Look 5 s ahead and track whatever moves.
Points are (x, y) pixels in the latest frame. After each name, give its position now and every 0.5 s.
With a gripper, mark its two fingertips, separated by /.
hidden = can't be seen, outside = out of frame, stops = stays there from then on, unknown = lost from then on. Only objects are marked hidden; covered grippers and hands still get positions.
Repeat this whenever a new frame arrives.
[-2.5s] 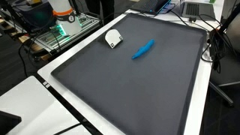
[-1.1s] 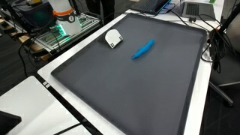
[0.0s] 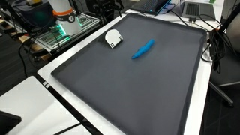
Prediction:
white dough scraper: (114, 38) (114, 38) (114, 38) (114, 38) (114, 38) (114, 39) (114, 38) (115, 37) (122, 28) (131, 20) (142, 14)
gripper: (106, 21)/(120, 17) (109, 27)/(122, 25) (108, 31)/(121, 30) (108, 33)/(121, 32) (109, 33)/(120, 34) (112, 36)/(118, 36) (116, 35)/(116, 36) (117, 34)/(117, 34) (122, 27)/(123, 27) (128, 18)/(128, 18) (138, 14)/(139, 14)

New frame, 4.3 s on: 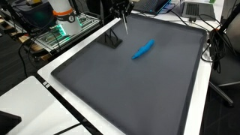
white dough scraper: (125, 23) (137, 17) (146, 14) (150, 15) (152, 16) (152, 20) (153, 26) (154, 31) (155, 33) (156, 34) (156, 35)
gripper: (125, 23)/(125, 22) (133, 15)/(133, 14) (143, 14)/(144, 14) (147, 16)/(148, 16) (148, 16)/(148, 16) (149, 21)/(149, 20) (149, 26)/(150, 25) (151, 31)/(151, 30) (152, 32)/(152, 32) (153, 33)/(153, 33) (153, 35)/(153, 34)

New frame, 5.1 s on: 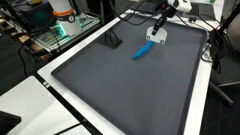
white dough scraper: (156, 36) (156, 36) (156, 37) (155, 37) (153, 38) (151, 38) (150, 37) (151, 36) (153, 34) (152, 35) (152, 36)
gripper: (153, 35)/(153, 34) (154, 35)/(154, 35) (153, 36)/(153, 36) (152, 37)/(152, 37) (151, 38)/(151, 38) (148, 37)/(149, 37) (148, 37)/(148, 37) (147, 35)/(148, 35) (149, 32)/(150, 32) (149, 33)/(149, 33) (148, 37)/(148, 36)

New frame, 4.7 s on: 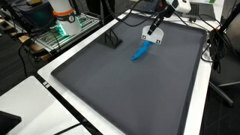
white dough scraper: (152, 35) (152, 37) (151, 39) (149, 40) (148, 40) (147, 41) (144, 40) (143, 39) (145, 39) (147, 39) (150, 36)
gripper: (149, 34)/(149, 34) (148, 38)/(148, 37) (147, 39)/(147, 39) (146, 40)/(146, 39) (145, 40)/(145, 40) (144, 40)/(144, 40) (140, 39)/(140, 39) (138, 38)/(138, 37) (140, 38)/(140, 38) (144, 40)/(144, 39) (146, 36)/(146, 36)

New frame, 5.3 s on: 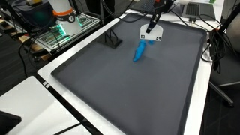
white dough scraper: (151, 33) (149, 33) (146, 35) (145, 39) (145, 41) (145, 42) (144, 43) (141, 43) (139, 42) (138, 40) (139, 38)
gripper: (147, 33)/(147, 32) (145, 33)/(145, 32) (141, 36)/(142, 35) (141, 39)/(141, 39) (142, 40)/(142, 40) (141, 42)/(141, 41) (140, 43)/(140, 42) (138, 43)/(138, 42) (134, 41)/(134, 41) (133, 41)/(133, 40) (135, 37)/(135, 37)

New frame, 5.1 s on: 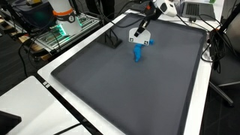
white dough scraper: (140, 37) (140, 38) (141, 40) (142, 43) (142, 45) (141, 46) (140, 47) (138, 47) (134, 46) (133, 45) (132, 44)
gripper: (135, 36)/(136, 36) (135, 37)/(135, 37) (136, 40)/(136, 39) (137, 43)/(137, 43) (138, 45)/(138, 44) (137, 46)/(137, 46) (136, 47)/(136, 47) (134, 47)/(134, 46) (129, 46)/(130, 45) (128, 45)/(129, 45) (128, 43)/(128, 43)

